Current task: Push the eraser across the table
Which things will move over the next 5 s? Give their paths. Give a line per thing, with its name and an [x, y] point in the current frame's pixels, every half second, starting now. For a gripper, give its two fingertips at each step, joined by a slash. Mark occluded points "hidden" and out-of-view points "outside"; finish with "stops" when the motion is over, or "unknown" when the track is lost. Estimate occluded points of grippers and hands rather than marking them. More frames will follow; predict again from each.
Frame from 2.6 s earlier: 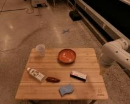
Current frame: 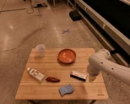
black and white eraser: [78, 76] [78, 76] [78, 76] [78, 76] [78, 76] [78, 76] [77, 76] [75, 75] [74, 75] [73, 75] [71, 74]
robot's right gripper: [89, 80]/[85, 72] [84, 82]/[82, 76] [81, 81]/[80, 80] [81, 81]/[80, 79] [85, 77]/[84, 76] [87, 77]/[87, 76] [88, 78]/[88, 77] [85, 78]/[84, 77] [82, 79]/[82, 78] [81, 79]/[80, 78] [78, 79]/[78, 78]

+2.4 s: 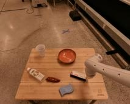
black and white eraser: [78, 76] [77, 76] [76, 75] [74, 75] [73, 75] [72, 74] [70, 74] [69, 74] [68, 73] [68, 71] [67, 70]
robot's right gripper: [86, 77]/[86, 76] [88, 77]/[87, 77] [85, 78]/[85, 77] [83, 79]/[83, 78] [81, 79]/[81, 79] [79, 79]/[79, 78] [77, 79]/[77, 79] [75, 81]/[74, 80] [72, 80]/[72, 79] [73, 78]/[72, 78] [71, 77]/[71, 76]

